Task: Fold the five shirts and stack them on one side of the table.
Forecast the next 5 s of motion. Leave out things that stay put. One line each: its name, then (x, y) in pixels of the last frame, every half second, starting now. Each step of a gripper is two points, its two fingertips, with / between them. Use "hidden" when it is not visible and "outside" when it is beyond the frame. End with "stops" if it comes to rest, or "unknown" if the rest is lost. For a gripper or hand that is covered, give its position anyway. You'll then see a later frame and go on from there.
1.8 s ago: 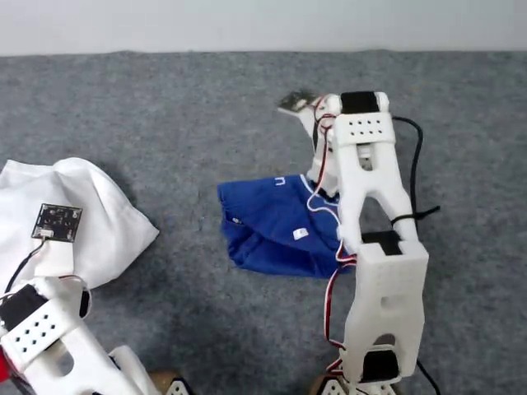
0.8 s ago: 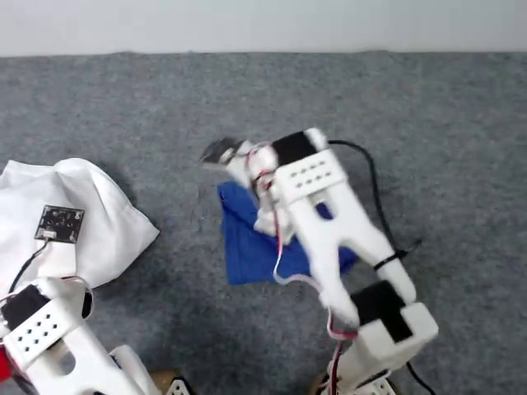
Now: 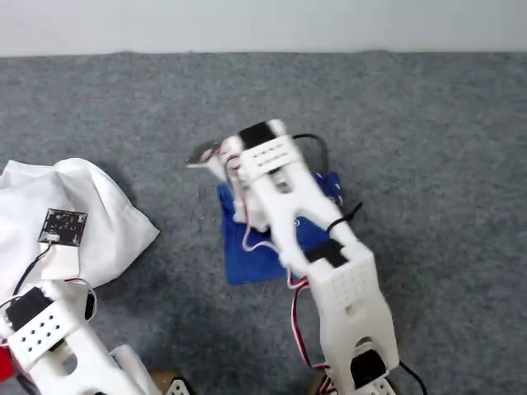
right gripper: (269, 243)/(274, 238) (263, 264)/(268, 258) (295, 213)/(300, 208) (262, 260)/(267, 254) (255, 265)/(260, 259) (251, 257)/(256, 252) (276, 225)/(282, 221) (306, 220)/(312, 218) (332, 241)/(339, 241) (341, 256)/(347, 257) (326, 248)/(332, 248)

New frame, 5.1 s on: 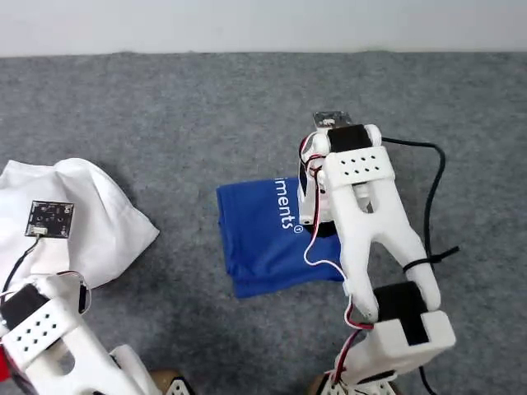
blue printed shirt: (287, 233) (287, 233) (287, 233) (287, 233) (287, 233) (287, 233) (288, 233) (289, 234) (290, 235) (324, 244) (351, 222)
left gripper: (72, 317)/(66, 316) (72, 317)/(66, 316) (72, 317)/(66, 316) (67, 310)/(60, 309) (58, 305)/(51, 304) (52, 302)/(46, 302) (49, 300)/(43, 299) (49, 300)/(43, 299) (49, 300)/(43, 299) (52, 302)/(45, 301) (53, 303)/(46, 302)
right gripper: (322, 245)/(329, 244) (309, 245)/(316, 244) (276, 264)/(282, 263) (270, 268)/(277, 266) (311, 254)/(318, 253) (332, 250)/(344, 250) (330, 254)/(351, 255) (327, 263)/(355, 265) (335, 266)/(346, 266) (384, 251)/(390, 248) (410, 224)/(414, 219)

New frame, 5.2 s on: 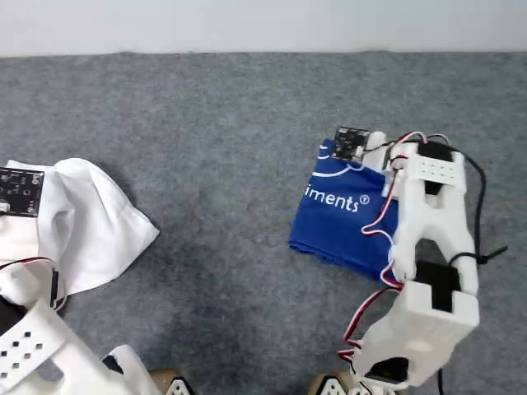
blue printed shirt: (361, 210) (359, 209) (359, 209) (359, 209) (358, 208) (357, 207) (380, 215) (447, 235) (489, 246) (492, 249) (494, 250)
right gripper: (417, 212)/(420, 207) (407, 206)/(418, 194) (382, 205)/(409, 207) (361, 212)/(398, 223) (362, 218)/(389, 225) (370, 222)/(378, 225) (397, 225)/(405, 228) (467, 239)/(474, 244) (510, 249)/(518, 256) (511, 249)/(523, 259) (511, 250)/(524, 263)

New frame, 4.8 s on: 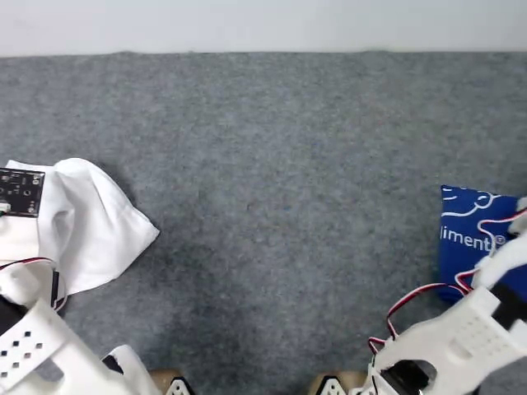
white printed shirt: (66, 228) (66, 228) (66, 228) (66, 228) (66, 228) (66, 228) (68, 225) (113, 211) (167, 209) (220, 216) (251, 221)
left gripper: (53, 303)/(46, 302) (63, 324)/(54, 322) (87, 331)/(50, 318) (56, 324)/(22, 310) (45, 319)/(28, 311) (35, 306)/(26, 302) (47, 286)/(40, 284) (106, 266)/(99, 262) (187, 235)/(166, 234) (275, 198)/(232, 201) (329, 176)/(272, 181)
right gripper: (512, 249)/(525, 261) (508, 251)/(523, 265) (474, 293)/(483, 300) (462, 307)/(469, 313) (460, 309)/(467, 314) (460, 309)/(467, 314) (460, 309)/(467, 314) (460, 309)/(467, 314) (460, 309)/(467, 314) (460, 309)/(467, 314) (428, 301)/(435, 304)

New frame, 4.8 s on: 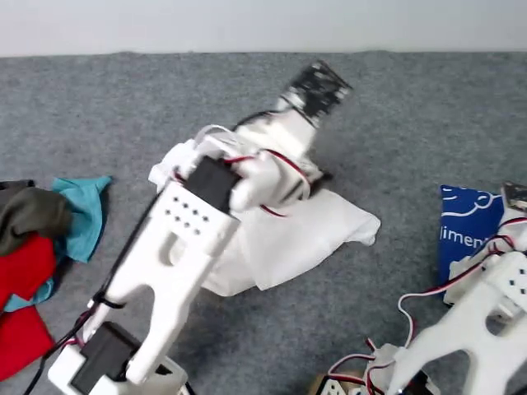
right gripper: (460, 309)/(467, 314) (381, 289)/(387, 287) (301, 269)/(307, 260) (267, 265)/(275, 252) (245, 265)/(253, 247) (223, 265)/(232, 243) (215, 273)/(226, 249) (207, 288)/(219, 264) (203, 299)/(214, 276) (212, 289)/(219, 274) (244, 268)/(247, 261)

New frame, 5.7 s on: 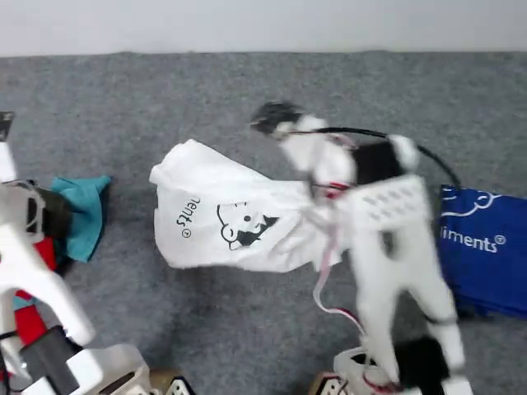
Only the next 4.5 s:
white printed shirt: (251, 212) (309, 216) (312, 218) (316, 219) (317, 218) (317, 216) (317, 216) (319, 217) (319, 216) (312, 196)
left gripper: (59, 235)/(15, 235) (109, 212)/(64, 216) (162, 212)/(125, 207) (216, 211)/(186, 199) (235, 189)/(207, 180) (239, 189)/(211, 178) (248, 236)/(221, 206) (248, 251)/(222, 221) (232, 227)/(225, 221) (162, 178)/(155, 173)
right gripper: (347, 239)/(352, 235) (443, 245)/(450, 241) (443, 246)/(450, 242) (443, 247)/(450, 243) (443, 248)/(450, 244) (443, 248)/(450, 244) (443, 248)/(450, 244) (443, 248)/(450, 244) (443, 248)/(450, 244) (457, 234)/(463, 230)

